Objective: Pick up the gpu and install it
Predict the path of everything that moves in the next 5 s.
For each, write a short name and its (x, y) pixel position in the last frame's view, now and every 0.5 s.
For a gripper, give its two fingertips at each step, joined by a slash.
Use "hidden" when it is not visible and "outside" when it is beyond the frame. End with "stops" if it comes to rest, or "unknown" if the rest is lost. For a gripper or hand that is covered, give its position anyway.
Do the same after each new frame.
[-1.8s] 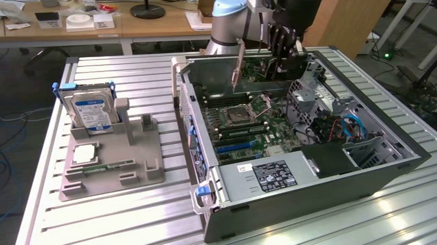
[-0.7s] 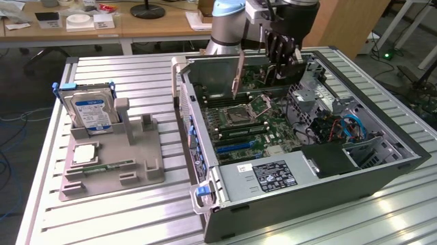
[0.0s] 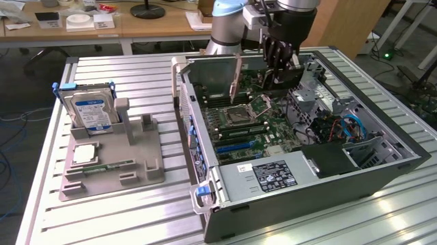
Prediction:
green graphics card with black heatsink: (266, 79) (263, 81) (262, 83) (262, 86) (260, 88) (258, 90) (257, 92) (257, 94) (256, 96) (255, 99) (255, 101)
gripper: (269, 84)/(273, 89) (265, 85)/(268, 90) (265, 88)/(268, 93) (265, 91)/(268, 96) (262, 93)/(266, 98) (261, 94)/(264, 100) (260, 95)/(263, 101) (259, 97)/(262, 102) (260, 100)/(263, 106) (260, 103)/(263, 109) (259, 104)/(262, 110)

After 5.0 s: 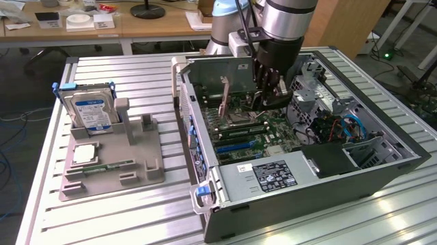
green graphics card with black heatsink: (255, 101) (254, 103) (253, 106) (253, 108) (252, 109) (252, 110) (250, 111) (249, 112) (249, 113) stops
gripper: (259, 104)/(262, 110) (258, 106)/(261, 112) (258, 109)/(261, 115) (257, 112)/(260, 117) (257, 113)/(260, 118) (257, 113)/(259, 119) (254, 114)/(257, 120) (254, 115)/(256, 121) (253, 117)/(256, 122) stops

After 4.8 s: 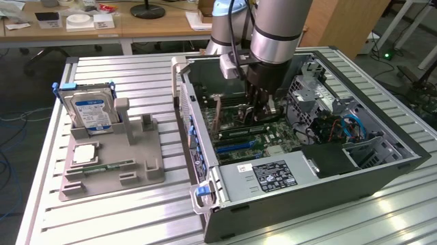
green graphics card with black heatsink: (247, 116) (246, 117) (245, 118) (244, 119) (243, 120) (242, 122) (240, 125) (238, 129) (238, 130) stops
gripper: (251, 119)/(254, 124) (251, 119)/(253, 125) (249, 120)/(252, 125) (249, 121)/(252, 127) (246, 123)/(248, 129) (245, 126)/(247, 131) (244, 128)/(247, 134) (241, 130)/(244, 136) (242, 132)/(244, 138) stops

